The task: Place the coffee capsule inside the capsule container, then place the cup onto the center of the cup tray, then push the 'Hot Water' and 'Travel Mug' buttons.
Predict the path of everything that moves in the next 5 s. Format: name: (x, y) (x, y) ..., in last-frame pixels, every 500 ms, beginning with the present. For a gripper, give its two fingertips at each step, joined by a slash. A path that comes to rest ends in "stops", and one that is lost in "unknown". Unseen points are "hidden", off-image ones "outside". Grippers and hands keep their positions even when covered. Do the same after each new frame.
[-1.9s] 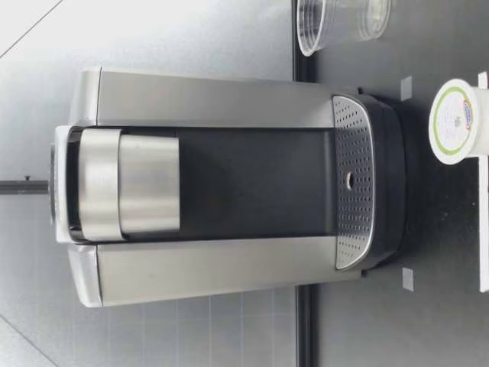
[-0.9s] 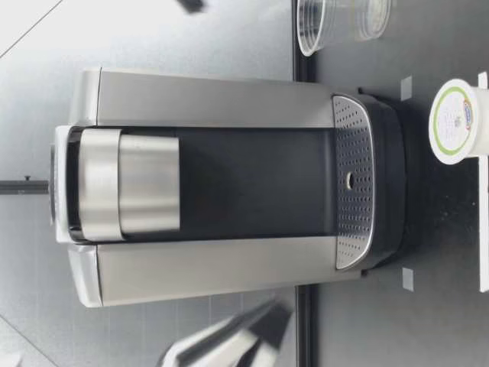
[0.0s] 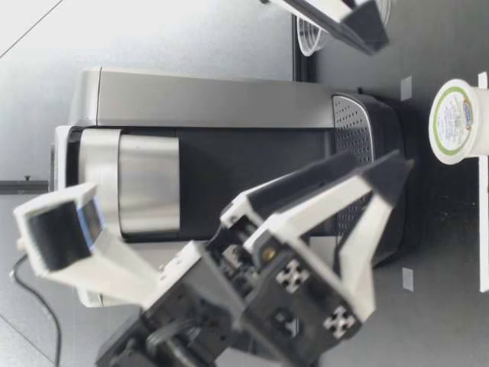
white coffee capsule: (466, 122) (466, 122) (466, 122) (466, 122) (466, 122) (467, 122) (446, 144) (394, 196) (371, 219) stops
silver coffee machine lid: (87, 184) (87, 184) (87, 184) (87, 184) (87, 184) (87, 184) (87, 184) (87, 184) (84, 184) (69, 185) (52, 185)
robot's left gripper: (342, 163)/(402, 167) (384, 153)/(455, 152) (407, 149)/(484, 146) (416, 142)/outside (419, 136)/outside (425, 125)/(486, 118) (418, 137)/(465, 133) (338, 210)/(365, 216) (322, 218)/(346, 225) (323, 218)/(347, 226) (319, 217)/(343, 224)
robot's right gripper: (375, 41)/(373, 43) (402, 63)/(400, 64) (414, 69)/(412, 70) (423, 74)/(421, 75) (436, 80)/(433, 81) (433, 84)/(430, 85) (319, 93)/(317, 95) (153, 125)/(155, 125) (105, 150)/(107, 149) (42, 147)/(44, 146) outside

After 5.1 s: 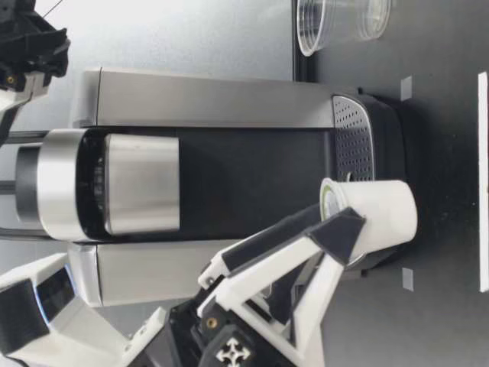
white coffee capsule: (369, 219) (350, 214) (226, 196) (61, 190) (47, 179) (53, 181) (60, 183) (72, 185) (89, 183) stops
silver coffee machine lid: (49, 185) (32, 184) (24, 184) stops
robot's left gripper: (320, 217)/(344, 225) (299, 213)/(319, 221) (191, 187)/(207, 202) outside/(11, 202) (6, 172)/(46, 179) (8, 177)/(48, 182) (23, 181)/(63, 187) (22, 183)/(75, 187) (14, 178)/(72, 180) outside/(31, 212) (25, 291)/(14, 320)
robot's right gripper: outside outside (8, 137)/(10, 136) outside outside outside outside outside outside outside (26, 119)/(28, 117)

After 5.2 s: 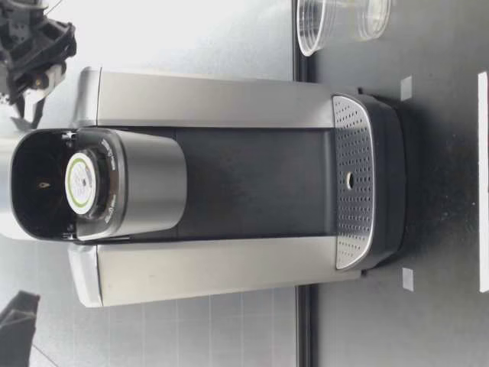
white coffee capsule: (89, 183) (89, 183) (110, 185) hidden hidden hidden hidden hidden hidden hidden hidden
silver coffee machine lid: (24, 184) (25, 185) (39, 186) (58, 186) (78, 186) (86, 186) stops
robot's left gripper: (23, 301)/(10, 332) (25, 301)/(14, 330) (24, 301)/(12, 330) (14, 299)/outside (17, 300)/outside (35, 303)/(16, 340) (71, 303)/(48, 332) (105, 311)/(88, 344) (117, 315)/(104, 348) (119, 315)/(107, 347) (125, 317)/(114, 350)
robot's right gripper: (28, 130)/(30, 128) (20, 143)/(22, 141) (1, 144)/(3, 143) outside/(2, 156) (39, 148)/(41, 147) (45, 62)/(48, 62) outside outside outside outside outside

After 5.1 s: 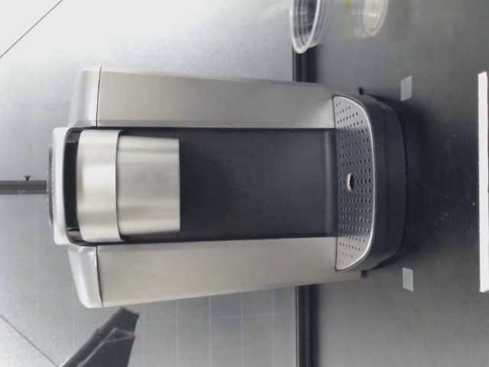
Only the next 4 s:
clear plastic cup: (336, 11) (294, 62) (291, 129) (301, 163) (305, 167) (310, 170) (313, 171) stops
robot's left gripper: (124, 317)/(113, 350) (122, 318)/(110, 351) (123, 319)/(111, 353) (123, 328)/(110, 364) (127, 332)/outside (128, 333)/outside (119, 336)/outside (120, 338)/outside (124, 339)/outside
robot's right gripper: outside (265, 16)/(268, 14) (266, 88)/(268, 86) (273, 118)/(275, 116) (274, 127)/(278, 123) (264, 149)/(288, 124) (244, 151)/(272, 124) (247, 100)/(278, 70) (248, 56)/(260, 49)

